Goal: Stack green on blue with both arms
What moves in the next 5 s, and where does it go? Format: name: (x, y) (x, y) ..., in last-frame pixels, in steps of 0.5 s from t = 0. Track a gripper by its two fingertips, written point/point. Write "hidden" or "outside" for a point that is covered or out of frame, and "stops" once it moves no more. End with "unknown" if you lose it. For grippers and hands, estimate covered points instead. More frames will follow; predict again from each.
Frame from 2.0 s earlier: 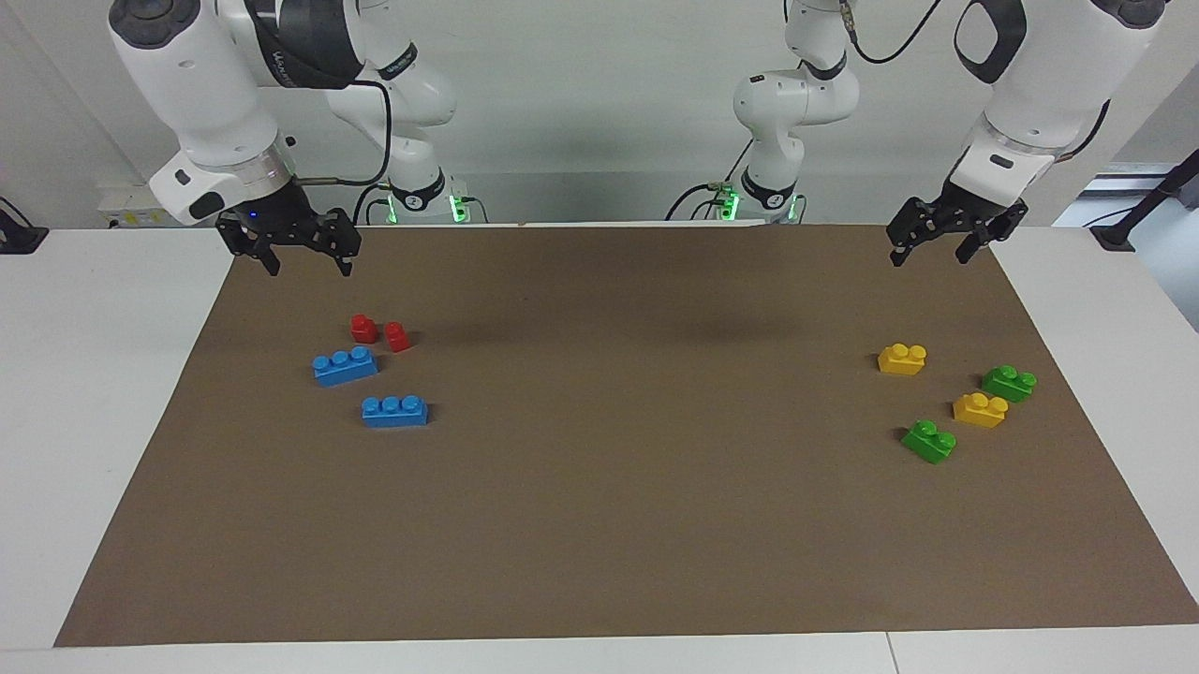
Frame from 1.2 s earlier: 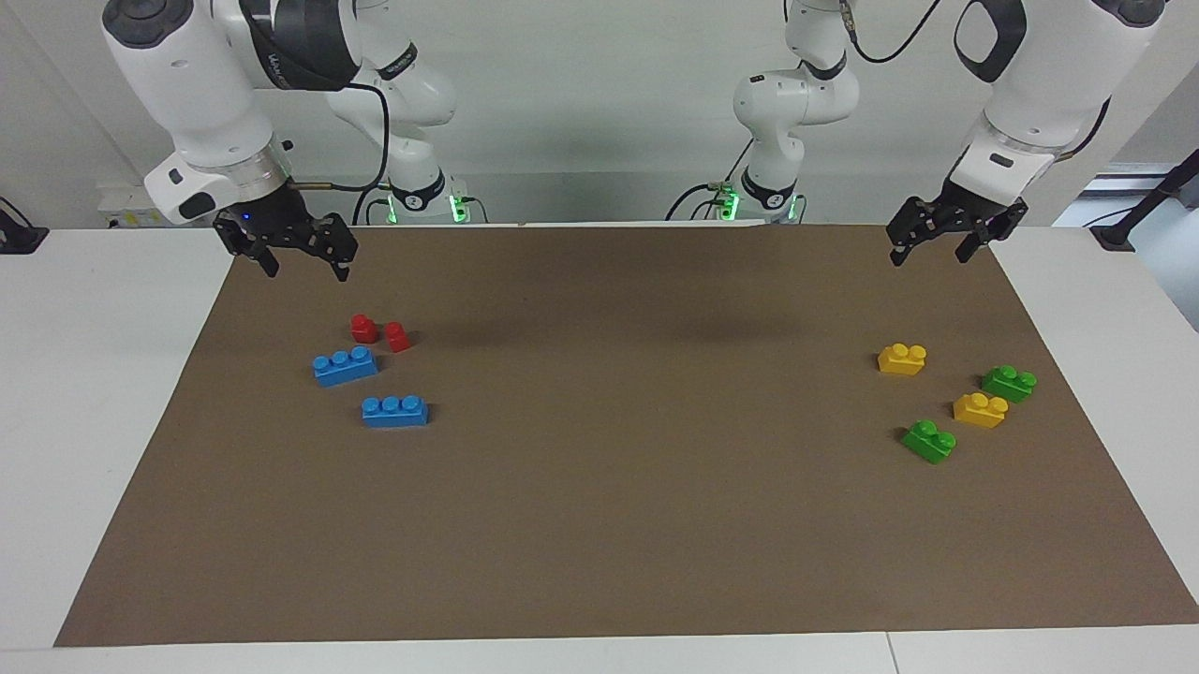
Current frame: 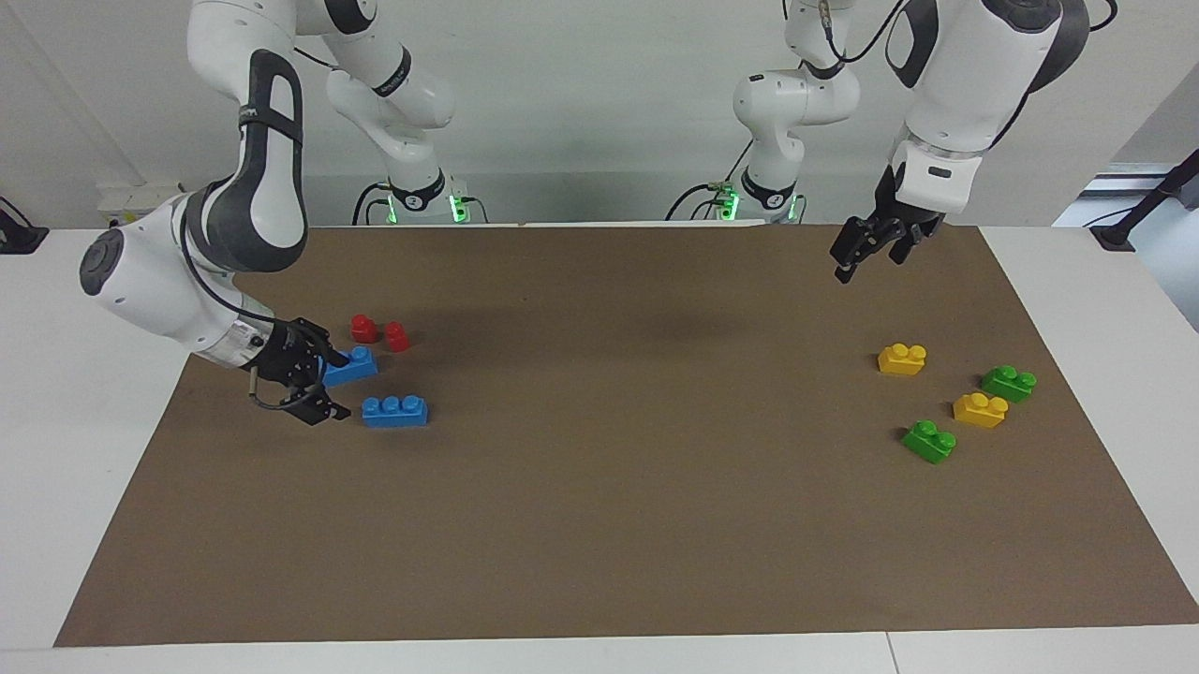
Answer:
long blue brick: (393, 410) (393, 410) (393, 410) (393, 410) (395, 412) (443, 393) (613, 353) (633, 363) (637, 368) stops
green brick: (929, 442) (929, 442) (929, 442) (929, 442) (929, 442) (929, 442) (926, 440) (924, 440) (916, 438) (894, 428) (795, 388)
robot's left gripper: (850, 275)/(900, 258) (858, 307)/(888, 279) (896, 344)/(912, 308) (926, 398)/(937, 358) (943, 434)/(955, 391) (957, 453)/(964, 409) (942, 461)/(948, 419) (928, 459)/(934, 421) (929, 453)/(932, 438) (889, 435)/(890, 418) (797, 384)/(790, 367)
robot's right gripper: (346, 365)/(348, 412) (367, 387)/(364, 434) (377, 391)/(372, 437) (383, 393)/(376, 439) (386, 411)/(385, 428) (436, 388)/(435, 408) (600, 346)/(601, 365) (617, 363)/(617, 379) stops

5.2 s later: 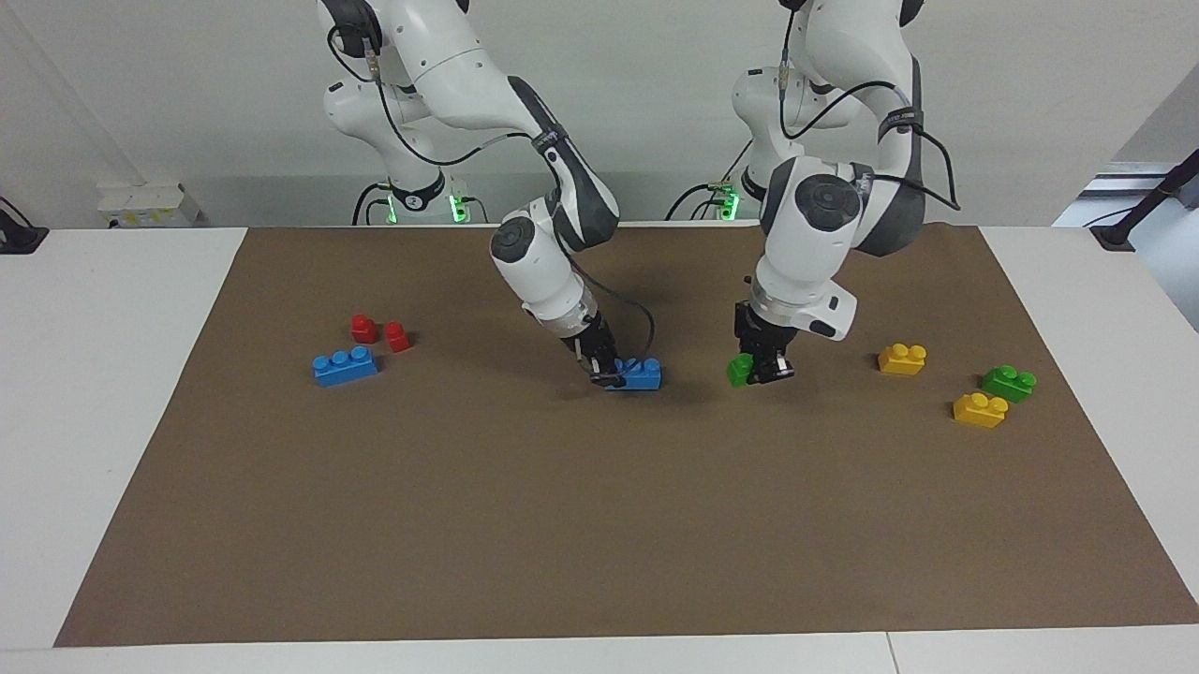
green brick: (747, 369) (675, 365) (652, 357) (644, 354) (643, 356) stops
robot's left gripper: (754, 381)/(745, 364) (682, 379)/(675, 364) (649, 369)/(644, 354) (645, 369)/(640, 355) (643, 371)/(640, 357) (639, 375)/(638, 360) (653, 382)/(650, 345) (686, 361)/(685, 322) (777, 324)/(778, 283) (879, 292)/(897, 256) (916, 270)/(967, 256)
robot's right gripper: (622, 370)/(624, 385) (622, 370)/(623, 385) (622, 370)/(623, 385) (622, 371)/(623, 385) (621, 371)/(622, 386) (620, 371)/(621, 386) (603, 362)/(604, 403) (514, 374)/(516, 420) (368, 353)/(398, 385) (284, 296)/(347, 301) (279, 266)/(346, 263)

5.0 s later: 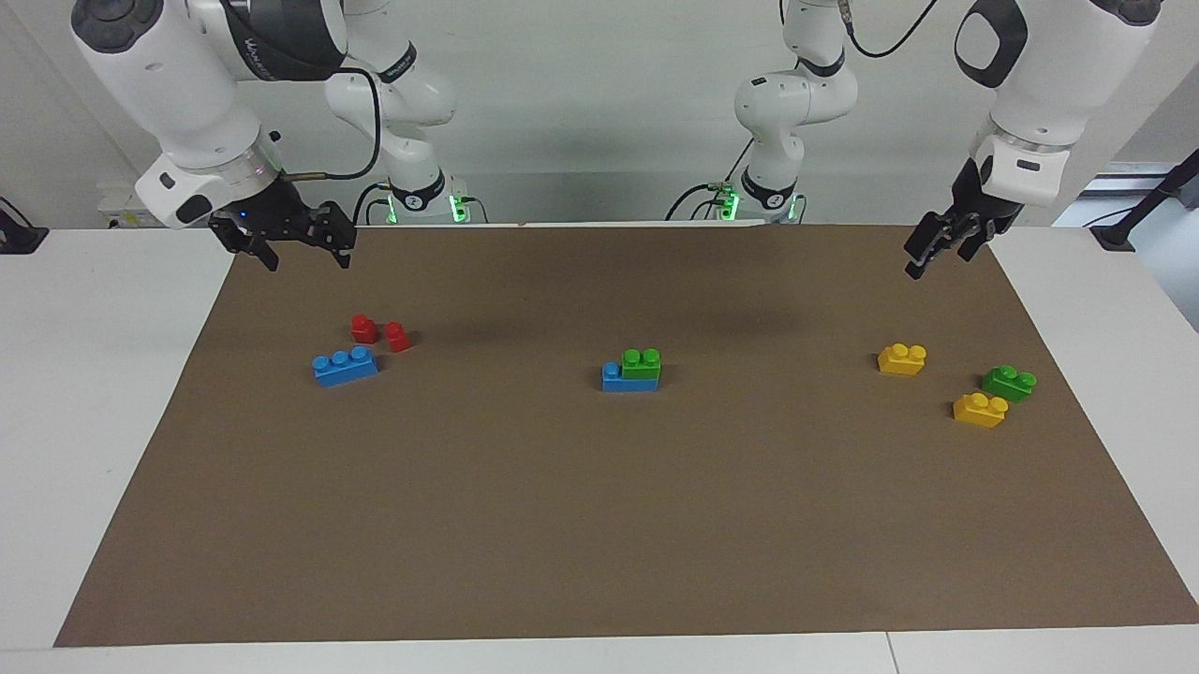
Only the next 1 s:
robot's left gripper: (917, 272)/(965, 255) (904, 246)/(963, 242) (900, 234)/(960, 231)

